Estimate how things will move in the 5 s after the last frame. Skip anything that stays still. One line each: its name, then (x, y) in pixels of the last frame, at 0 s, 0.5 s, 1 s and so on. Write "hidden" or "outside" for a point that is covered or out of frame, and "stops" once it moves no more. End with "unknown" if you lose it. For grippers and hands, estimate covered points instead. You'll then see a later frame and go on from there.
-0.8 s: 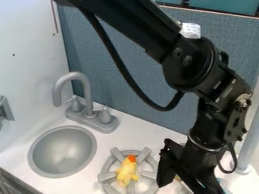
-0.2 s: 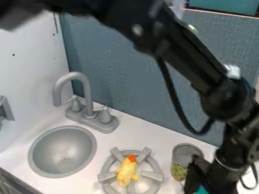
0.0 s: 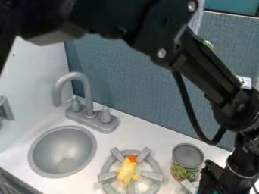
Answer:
teal plastic object: (207, 192) (207, 192) (207, 192) (208, 192) (205, 192) (172, 190) hidden hidden hidden hidden hidden

